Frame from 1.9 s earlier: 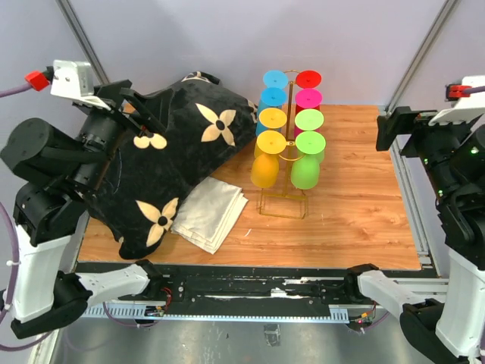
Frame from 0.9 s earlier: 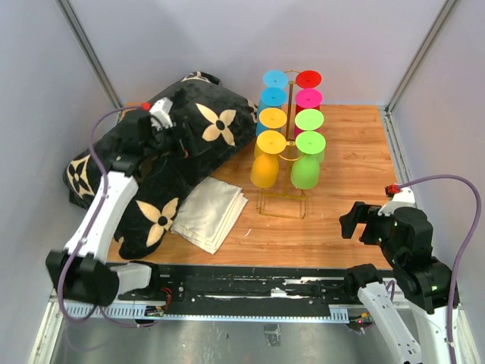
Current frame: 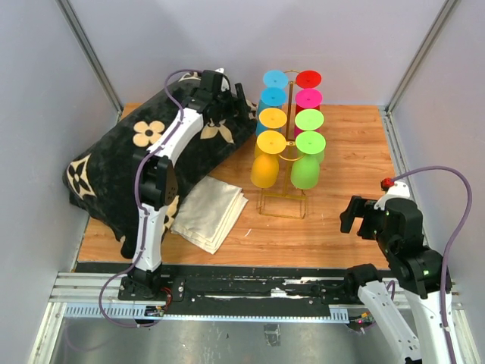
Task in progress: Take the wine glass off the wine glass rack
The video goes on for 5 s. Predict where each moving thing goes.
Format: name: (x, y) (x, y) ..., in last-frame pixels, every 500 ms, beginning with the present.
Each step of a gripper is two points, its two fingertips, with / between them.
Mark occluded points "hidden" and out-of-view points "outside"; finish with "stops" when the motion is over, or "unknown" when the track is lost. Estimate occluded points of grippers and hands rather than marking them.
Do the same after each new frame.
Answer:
black flower-patterned pillow: (160, 160) (140, 163) stops
gold wire wine glass rack: (286, 151) (286, 151) (286, 151) (286, 151) (286, 150) (284, 145) (276, 131) (274, 126) stops
green wine glass: (307, 161) (307, 161) (307, 161) (307, 161) (307, 160) (305, 155) (296, 136) (292, 130) stops
green wine glass: (311, 138) (311, 138) (311, 138) (311, 138) (311, 137) (308, 132) (298, 115) (294, 110) stops
robot's left gripper: (227, 116)/(248, 111) (186, 105)/(208, 95) (184, 102)/(207, 92) (186, 132)/(208, 125) (202, 190)/(218, 187) (213, 205)/(227, 202) (230, 218)/(245, 218) (242, 222)/(259, 223) (241, 225)/(259, 226) (241, 224)/(263, 226) (241, 223)/(264, 225)
robot's right gripper: (343, 214)/(374, 218) (342, 217)/(373, 221) (330, 221)/(357, 225) (299, 225)/(316, 234) (287, 218)/(300, 232) (280, 202)/(291, 216) (273, 188)/(281, 199) (271, 184)/(281, 193) (284, 192)/(298, 201) (326, 171)/(348, 181) (321, 124)/(340, 131)

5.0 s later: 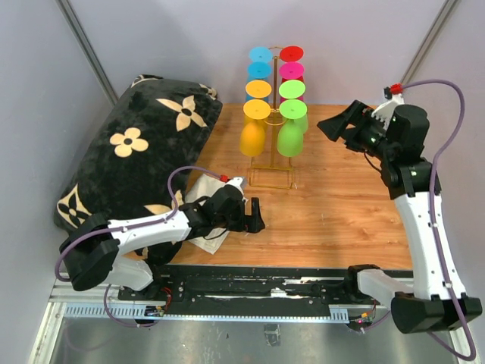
green wine glass: (291, 128) (291, 128) (291, 128) (292, 128) (295, 124) (298, 121) (302, 120) (310, 119) (318, 145) (318, 180) (317, 189)
robot's left gripper: (241, 223)/(264, 225) (243, 217)/(265, 218) (243, 212)/(265, 212) (240, 214)/(262, 212) (240, 215)/(262, 214) (240, 216)/(262, 215) (239, 215)/(261, 214) (238, 215)/(259, 213) (237, 209)/(257, 208) (236, 210)/(252, 209) (238, 199)/(255, 199)
robot's right gripper: (320, 123)/(338, 131) (309, 115)/(319, 125) (304, 109)/(308, 114) (304, 109)/(305, 111) (306, 104)/(306, 105) (309, 102)/(309, 102) (313, 101)/(313, 102) (316, 103)/(317, 103) (337, 124)/(337, 124) (318, 190)/(319, 190) (321, 178)/(322, 178)

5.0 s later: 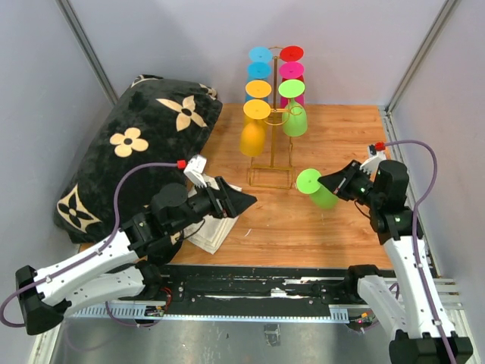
green wine glass: (318, 189) (298, 194) (290, 199) (287, 200) (281, 198) (266, 205) (263, 223) (263, 232) (262, 234) (262, 235) (263, 238)
robot's left gripper: (239, 197)/(256, 197) (260, 207)/(274, 207) (281, 216)/(286, 218) (285, 213)/(287, 214) (286, 216)/(286, 216) (260, 236)/(260, 237) (246, 259)/(246, 259) (243, 263)/(243, 263) (241, 264)/(241, 264) stops
robot's right gripper: (320, 178)/(321, 179) (308, 190)/(308, 190) (302, 194)/(303, 194) (298, 198)/(298, 197) (297, 200)/(298, 200) (305, 197)/(323, 192) (304, 195)/(321, 191) (286, 209)/(290, 204) (274, 218)/(276, 215) (273, 220)/(273, 217) (273, 221)/(273, 220)

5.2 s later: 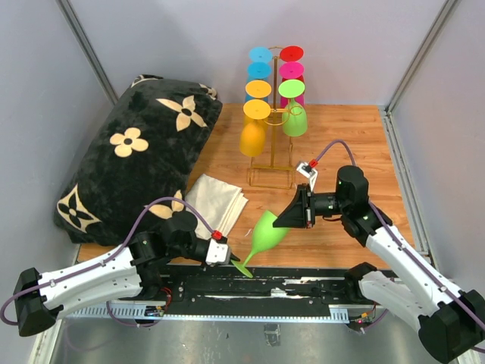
green wine glass: (264, 239) (268, 230) (299, 209) (340, 185) (351, 165) (346, 154) (342, 156) (333, 155) (330, 154) stops
robot's left gripper: (239, 262)/(238, 264) (241, 244)/(238, 270) (220, 207)/(235, 234) (202, 199)/(224, 211) (213, 210)/(233, 217) (206, 196)/(227, 196) (208, 205)/(229, 204) (207, 205)/(231, 204) (202, 201)/(224, 200) (212, 205)/(235, 205) (219, 213)/(241, 208)
robot's right gripper: (273, 224)/(273, 223) (274, 224)/(274, 223) (300, 203)/(300, 203) (342, 175)/(343, 175) (349, 153)/(350, 153) (344, 139)/(344, 139) (339, 138)/(339, 138) (324, 141)/(325, 141) (318, 148)/(321, 148) (320, 138)/(332, 138) (321, 124)/(346, 131)

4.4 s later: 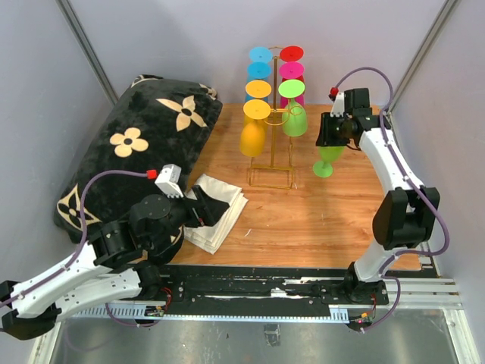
robot's left gripper: (206, 203)/(228, 203) (221, 212)/(243, 209) (217, 214)/(235, 208) (217, 211)/(234, 205) (201, 192)/(231, 187) (192, 203)/(216, 198) (197, 203)/(221, 198) (202, 205)/(226, 201) stops
robot's right gripper: (318, 144)/(325, 143) (320, 129)/(347, 132) (320, 121)/(333, 133) (318, 114)/(330, 123) (317, 110)/(330, 122) (317, 94)/(328, 109) (306, 82)/(312, 93) (303, 85)/(305, 89) (302, 87)/(303, 89) (301, 88)/(302, 88) (304, 83)/(304, 83)

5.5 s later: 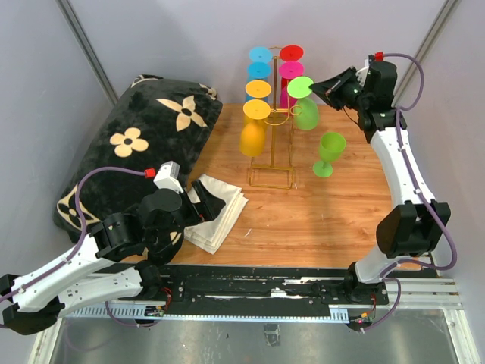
green wine glass: (304, 104) (320, 100) (346, 107) (334, 153) (286, 191) (268, 209) (264, 202) (260, 203) (258, 202) (258, 199) (256, 198)
robot's left gripper: (199, 206)/(224, 200) (201, 206)/(225, 201) (206, 205)/(229, 200) (221, 198)/(244, 198) (239, 204)/(258, 204) (254, 210)/(268, 210) (260, 214)/(269, 215) (261, 209)/(268, 210) (261, 208)/(264, 208) stops
robot's right gripper: (311, 86)/(312, 87) (319, 85)/(320, 86) (356, 98)/(356, 99) (339, 147)/(339, 147) (290, 187)/(291, 187) (274, 202)/(274, 202) (272, 195)/(272, 195) (268, 196)/(268, 196) (269, 194)/(270, 194) (272, 190)/(272, 190) (275, 193)/(275, 192)

